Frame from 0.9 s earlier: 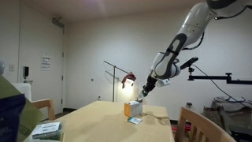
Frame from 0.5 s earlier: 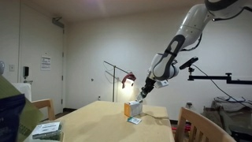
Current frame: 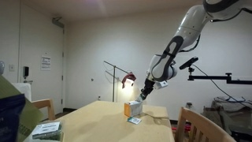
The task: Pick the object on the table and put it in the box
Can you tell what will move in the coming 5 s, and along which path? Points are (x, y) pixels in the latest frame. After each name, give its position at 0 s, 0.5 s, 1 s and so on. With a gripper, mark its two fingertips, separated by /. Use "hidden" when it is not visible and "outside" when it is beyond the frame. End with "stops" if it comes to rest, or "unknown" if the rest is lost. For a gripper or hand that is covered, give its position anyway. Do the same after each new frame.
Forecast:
gripper: (144, 98)/(144, 98) (143, 99)/(143, 99) (142, 100)/(142, 100) (142, 99)/(142, 99) (143, 100)/(142, 100) (145, 99)/(143, 99) (148, 98)/(143, 98) (145, 94)/(140, 95) (140, 94)/(138, 94) stops

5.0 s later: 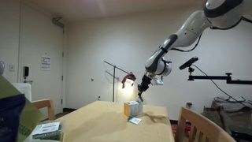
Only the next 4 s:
green and white tea packet: (139, 100) (139, 101) (139, 102) (140, 101) (143, 101) (145, 100) stops
orange and white box: (133, 108) (133, 108) (133, 108) (135, 108) (138, 107) (140, 107) stops
gripper: (139, 95)/(139, 95) (139, 96)/(139, 96) (136, 98)/(136, 98) (138, 100)/(138, 100) (140, 99)/(139, 99) (143, 99)/(138, 99) (143, 95)/(137, 96) (143, 88)/(136, 89) (134, 85)/(128, 86)

